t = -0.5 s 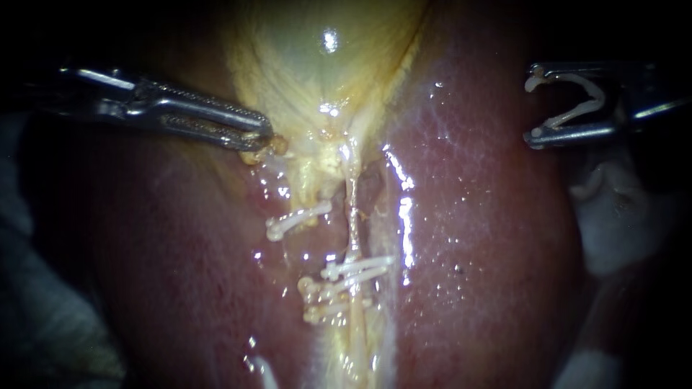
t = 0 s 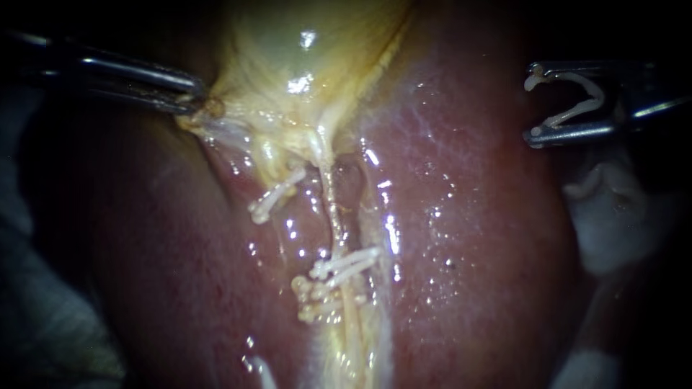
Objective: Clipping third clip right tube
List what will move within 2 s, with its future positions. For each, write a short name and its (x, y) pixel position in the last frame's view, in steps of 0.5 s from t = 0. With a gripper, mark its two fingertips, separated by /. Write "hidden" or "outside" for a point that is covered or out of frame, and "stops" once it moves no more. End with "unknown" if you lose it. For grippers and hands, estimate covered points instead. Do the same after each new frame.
white surgical clip: (566, 103) (504, 153) (443, 171) (382, 189) (333, 203)
right gripper: (531, 69)/(526, 139) (467, 123)/(466, 194) (410, 144)/(404, 207) (352, 166)/(342, 219) (306, 183)/(293, 229)

